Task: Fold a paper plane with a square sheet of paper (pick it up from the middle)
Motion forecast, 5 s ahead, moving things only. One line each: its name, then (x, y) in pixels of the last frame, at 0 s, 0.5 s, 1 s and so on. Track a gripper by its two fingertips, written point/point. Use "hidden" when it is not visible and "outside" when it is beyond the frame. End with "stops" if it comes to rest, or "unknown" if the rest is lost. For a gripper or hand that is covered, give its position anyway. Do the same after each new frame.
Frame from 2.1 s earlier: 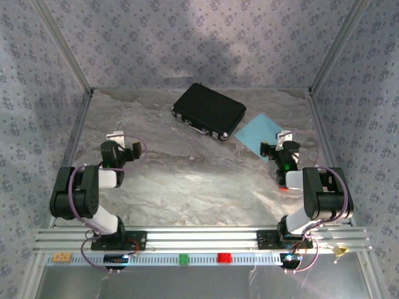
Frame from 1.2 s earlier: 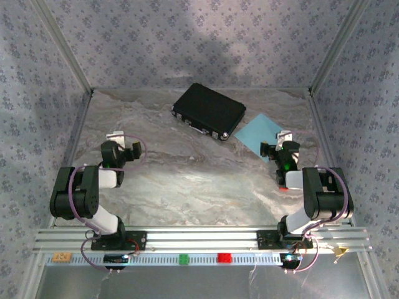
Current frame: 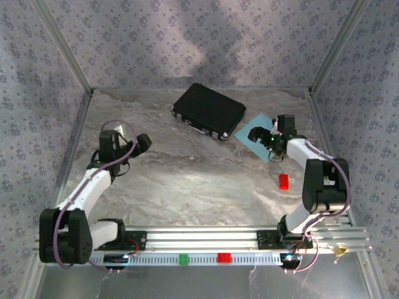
light blue square paper sheet: (264, 137) (264, 137) (258, 142) (252, 147) (246, 154) (241, 162) (232, 170) (213, 178) (199, 181) stops
robot's left gripper: (132, 149)/(148, 139) (153, 156)/(170, 150) (180, 157)/(199, 157) (175, 154)/(195, 155) (172, 154)/(193, 155) (161, 153)/(183, 153) (159, 153)/(181, 153) (153, 155)/(174, 153) (148, 159)/(169, 157) (166, 165)/(186, 164) (179, 173)/(200, 173)
robot's right gripper: (251, 136)/(268, 146) (247, 134)/(262, 144) (245, 136)/(260, 146) (236, 149)/(251, 155) (229, 166)/(244, 171) (226, 163)/(242, 166) (228, 164)/(243, 169) (204, 180)/(220, 177) (192, 183)/(207, 177) (224, 161)/(244, 164) (234, 164)/(251, 172)

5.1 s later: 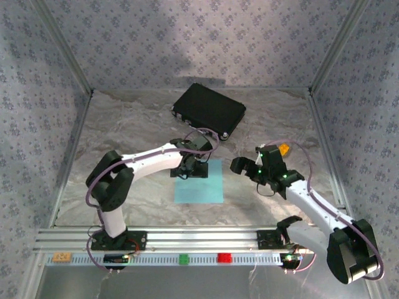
light blue square paper sheet: (199, 181) (199, 181) (199, 181) (199, 181) (200, 180) (201, 179) (208, 175) (214, 172) (218, 172) (219, 175) (218, 177)
robot's left gripper: (180, 174)/(201, 174) (183, 176)/(204, 177) (185, 179)/(206, 179) (186, 179)/(207, 180) (187, 179)/(206, 180) (190, 178)/(202, 178) (198, 171)/(208, 171) (207, 172)/(215, 169) (212, 171)/(218, 167) (210, 177)/(216, 172) (202, 178)/(213, 174)
robot's right gripper: (233, 165)/(249, 173) (232, 168)/(248, 175) (232, 168)/(248, 175) (232, 168)/(249, 175) (232, 168)/(249, 176) (235, 166)/(251, 175) (241, 162)/(258, 173) (247, 161)/(262, 172) (245, 161)/(259, 171) (243, 162)/(257, 172) (241, 164)/(255, 174)

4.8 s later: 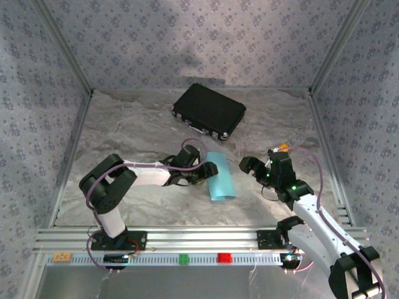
light blue square paper sheet: (220, 176) (214, 178) (212, 178) (212, 178) (211, 178) (210, 178) stops
robot's left gripper: (206, 178)/(216, 172) (199, 179)/(208, 176) (195, 178)/(204, 176) (195, 178)/(204, 176) (195, 179)/(204, 177) (195, 179)/(204, 177) (194, 177)/(206, 175) (194, 174)/(205, 171) (196, 177)/(204, 174) stops
robot's right gripper: (241, 163)/(255, 173) (238, 166)/(251, 175) (229, 169)/(241, 177) (224, 171)/(234, 176) (221, 174)/(227, 176) (216, 177)/(218, 177) (215, 183)/(217, 183) (213, 182)/(215, 183) (213, 182)/(214, 183) (224, 167)/(227, 169) (231, 171)/(234, 173)

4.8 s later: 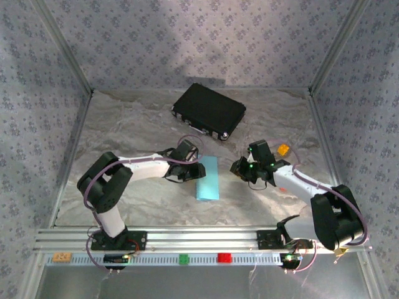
light blue square paper sheet: (208, 178) (208, 178) (208, 178) (208, 178) (208, 178) (208, 178) (207, 178) (209, 179) (215, 179) stops
robot's left gripper: (195, 177)/(203, 175) (195, 177)/(203, 175) (195, 177)/(203, 175) (195, 177)/(203, 176) (195, 177)/(203, 176) (195, 177)/(203, 176) (195, 177)/(203, 176) (195, 177)/(203, 175) (207, 168)/(207, 168) (213, 173)/(213, 173) (207, 177)/(207, 177)
robot's right gripper: (231, 170)/(234, 173) (231, 171)/(234, 173) (231, 171)/(234, 173) (230, 171)/(233, 173) (224, 175)/(226, 176) (218, 176)/(218, 177) (212, 177)/(212, 177) (213, 178)/(213, 178) (219, 179)/(219, 179) stops

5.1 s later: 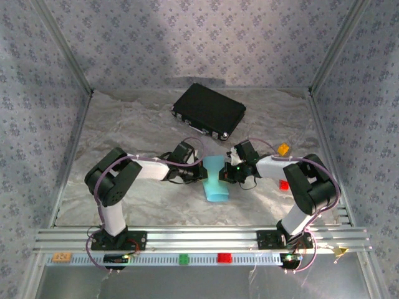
robot's left gripper: (207, 177)/(207, 177) (207, 172)/(207, 172) (206, 171)/(206, 171) (207, 165)/(207, 165) (207, 164)/(207, 164) (207, 163)/(208, 163) (204, 156)/(204, 156) (201, 151)/(201, 151) (211, 174)/(211, 174) (209, 182)/(209, 182) (209, 180)/(209, 180)

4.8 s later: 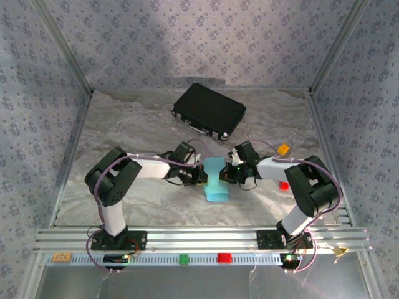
robot's left gripper: (207, 182)/(208, 182) (213, 182)/(213, 182) (209, 188)/(209, 188) (210, 190)/(210, 190) (208, 193)/(209, 193) (208, 192)/(208, 192) (208, 197)/(208, 197) (202, 203)/(202, 203) (197, 180)/(197, 180) (202, 164)/(202, 164) (212, 158)/(213, 157)
robot's right gripper: (220, 179)/(220, 179) (221, 179)/(221, 179) (221, 179)/(221, 179) (221, 179)/(221, 179) (221, 179)/(221, 179) (222, 180)/(222, 180) (222, 180)/(222, 180) (222, 180)/(222, 180) (223, 178)/(224, 178) (229, 175)/(234, 177) (236, 179)/(241, 182)

